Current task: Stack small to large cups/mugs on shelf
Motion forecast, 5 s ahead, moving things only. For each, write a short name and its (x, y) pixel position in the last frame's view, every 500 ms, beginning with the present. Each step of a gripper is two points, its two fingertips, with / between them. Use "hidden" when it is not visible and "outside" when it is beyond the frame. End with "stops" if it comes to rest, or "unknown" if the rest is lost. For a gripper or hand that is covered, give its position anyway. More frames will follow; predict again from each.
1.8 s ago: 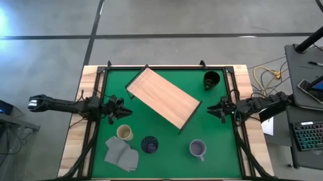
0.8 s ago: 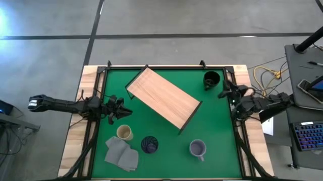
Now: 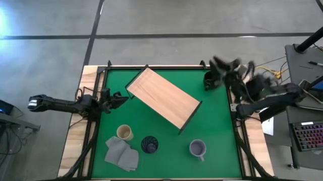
black mug: (211, 80) (211, 80) (211, 80) (211, 80) (211, 80) (210, 80) (210, 80) (211, 81) (211, 81) (209, 77) (204, 78)
robot's left gripper: (130, 99)/(130, 100) (134, 99)/(133, 100) (136, 101)/(135, 101) (136, 101)/(136, 102) (137, 102)/(137, 102) (137, 102)/(137, 102) (137, 102)/(137, 102) (137, 102)/(137, 103) (138, 103)/(137, 104) (138, 105)/(138, 106) (139, 108)/(139, 108)
robot's right gripper: (211, 57)/(215, 53) (223, 50)/(228, 50) (226, 69)/(231, 68) (221, 75)/(226, 75) (219, 82)/(223, 83) (216, 81)/(220, 82) (216, 80)/(220, 82) (215, 83)/(219, 84) (219, 83)/(219, 83) (219, 78)/(219, 78) (208, 76)/(209, 76)

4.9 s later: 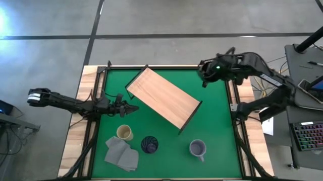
black mug: (207, 74) (190, 92) (181, 102) (181, 107) (183, 108) stops
robot's right gripper: (216, 76)/(216, 76) (191, 94)/(192, 95) (188, 111)/(188, 111) (188, 113)/(189, 113) (194, 111)/(194, 111) (194, 112)/(195, 113) (191, 111)/(195, 113) (189, 118)/(190, 119) (183, 123)/(183, 123) (177, 123)/(177, 123) (178, 125)/(178, 125)

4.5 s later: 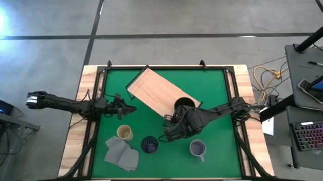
robot's right gripper: (177, 123)/(177, 123) (178, 125)/(178, 125) (179, 124)/(179, 124) (178, 123)/(178, 123) (180, 127)/(181, 127) (188, 143)/(194, 143) (201, 148)/(208, 148) (203, 146)/(210, 145) (200, 147)/(206, 146) (201, 148)/(206, 146) (203, 148)/(203, 148)

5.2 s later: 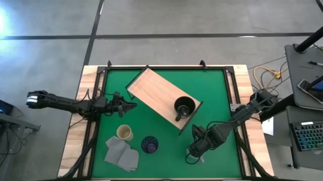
lavender mug: (195, 151) (188, 149) (170, 132) (159, 106) (161, 85) (164, 84) (166, 88) (166, 89) stops
robot's left gripper: (137, 104)/(137, 105) (137, 104)/(137, 105) (137, 104)/(137, 105) (137, 104)/(137, 105) (137, 104)/(137, 105) (138, 92)/(138, 93) (142, 86)/(143, 87) (138, 80)/(139, 81) (138, 80)/(139, 81) (142, 84)/(143, 85) (151, 87)/(152, 88)
robot's right gripper: (200, 149)/(200, 149) (193, 145)/(193, 145) (177, 128)/(177, 127) (164, 102)/(164, 102) (168, 80)/(168, 80) (173, 83)/(173, 83) (171, 85)/(171, 85) (170, 87)/(171, 86) (168, 87)/(170, 86) (169, 85)/(171, 83) (175, 78)/(177, 77)

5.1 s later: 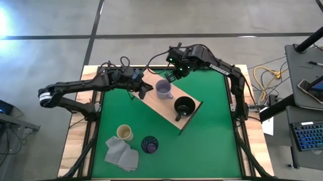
lavender mug: (164, 89) (164, 89) (165, 90) (164, 90) (164, 90) (164, 92) (165, 95) stops
robot's left gripper: (152, 87)/(153, 88) (154, 87)/(155, 88) (155, 86)/(156, 87) (153, 90)/(154, 91) (155, 93)/(156, 94) (155, 92)/(156, 93) (157, 91)/(158, 92) (160, 90)/(160, 91) (156, 92)/(157, 93) (157, 96)/(157, 97) (159, 95)/(159, 96)
robot's right gripper: (176, 77)/(177, 77) (171, 84)/(172, 84) (174, 91)/(174, 90) (179, 81)/(179, 80) (172, 78)/(172, 78) (167, 84)/(168, 84) (172, 88)/(172, 88) (176, 92)/(176, 92) (177, 86)/(178, 85) (173, 83)/(173, 83) (171, 86)/(172, 86)

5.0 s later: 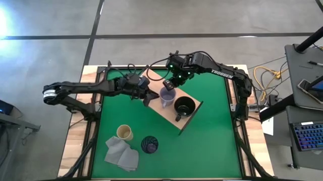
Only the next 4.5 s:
robot's left gripper: (159, 95)/(159, 96) (160, 96)/(160, 97) (160, 96)/(160, 97) (160, 96)/(160, 97) (151, 95)/(151, 96) (129, 105)/(130, 108) (119, 112)/(122, 116) (118, 123)/(120, 127) (122, 124)/(124, 129) (125, 124)/(125, 125)
robot's right gripper: (171, 86)/(172, 86) (175, 89)/(176, 89) (175, 92)/(175, 92) (176, 94)/(177, 94) (178, 81)/(179, 81) (177, 77)/(182, 73) (180, 77)/(185, 73) stops

